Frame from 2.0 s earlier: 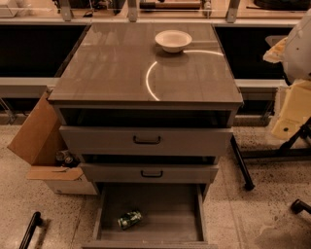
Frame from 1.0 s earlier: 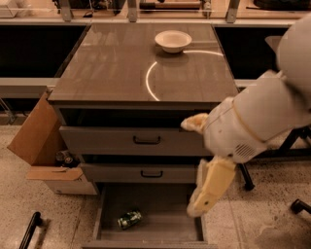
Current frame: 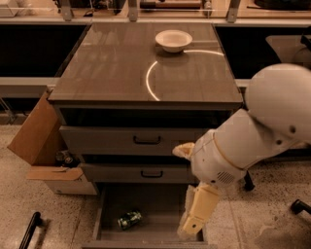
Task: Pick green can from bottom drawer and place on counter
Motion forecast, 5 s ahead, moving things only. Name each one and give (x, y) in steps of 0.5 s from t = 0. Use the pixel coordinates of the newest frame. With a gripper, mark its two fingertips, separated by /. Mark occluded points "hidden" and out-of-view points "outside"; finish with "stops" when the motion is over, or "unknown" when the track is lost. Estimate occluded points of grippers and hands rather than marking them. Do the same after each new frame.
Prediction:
robot gripper with yellow fingers: (173, 152)/(181, 236) (158, 179)/(165, 246) (143, 195)/(146, 247) (143, 194)/(145, 247) (146, 193)/(144, 247) (148, 196)/(147, 247) (146, 200)/(145, 247) (146, 201)/(145, 247) (146, 199)/(145, 245) (144, 196)/(143, 240) (141, 195)/(140, 238)

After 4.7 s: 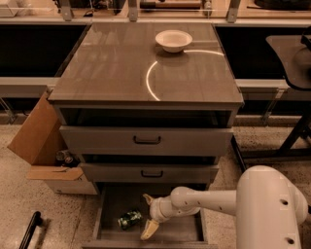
green can: (130, 219) (130, 219) (130, 219) (130, 219) (130, 219) (129, 219) (128, 220) (127, 221) (131, 221) (131, 216) (136, 214)
robot gripper with yellow fingers: (143, 195)/(142, 239) (140, 195)/(139, 237) (136, 195)/(135, 236) (133, 195)/(132, 235) (130, 198)/(130, 234) (129, 203)/(128, 231) (127, 210)/(126, 228) (127, 211)/(126, 228) (129, 213)/(130, 229) (129, 206)/(132, 225) (133, 204)/(136, 224)

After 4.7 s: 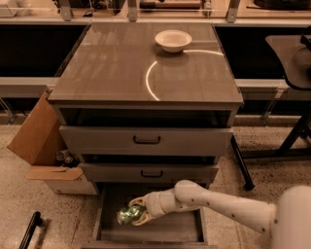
green can: (132, 214) (138, 213) (141, 211) (145, 201) (150, 190) (154, 180) (166, 151) (175, 124) (173, 116) (171, 87) (170, 73)
robot gripper with yellow fingers: (129, 204)/(133, 224) (135, 204)/(138, 223) (138, 201)/(141, 221) (142, 189)/(148, 211) (146, 177)/(153, 201) (150, 166)/(158, 191) (161, 136)/(168, 165) (170, 108)/(177, 139) (168, 101)/(174, 131) (167, 73)/(175, 102) (168, 59)/(171, 85)

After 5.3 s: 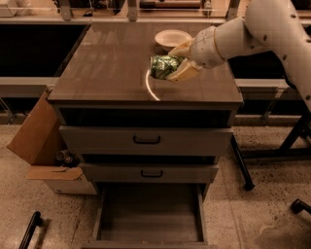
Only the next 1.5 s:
robot gripper with yellow fingers: (169, 54)/(168, 79) (170, 54)/(168, 77) (172, 54)/(169, 74) (175, 53)/(171, 72)

